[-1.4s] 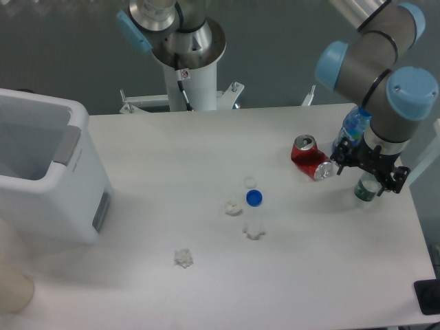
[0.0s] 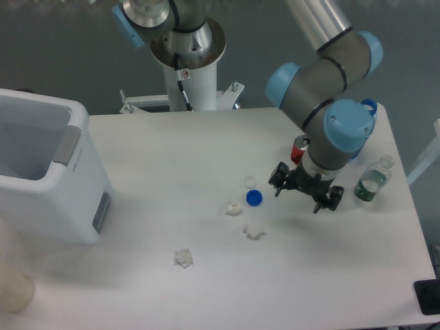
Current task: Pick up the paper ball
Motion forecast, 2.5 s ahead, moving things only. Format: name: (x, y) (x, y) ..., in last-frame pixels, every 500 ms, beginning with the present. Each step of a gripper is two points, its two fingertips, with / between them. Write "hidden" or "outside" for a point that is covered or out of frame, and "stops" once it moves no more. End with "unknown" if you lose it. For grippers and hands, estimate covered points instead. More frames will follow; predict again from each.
white crumpled paper ball: (254, 230) (254, 230) (254, 230) (255, 231) (263, 234) (269, 237)
robot gripper: (276, 195)/(316, 212) (257, 210)/(291, 223) (243, 221)/(271, 231) (245, 225)/(266, 233) (257, 229)/(269, 233) (265, 232)/(272, 234)

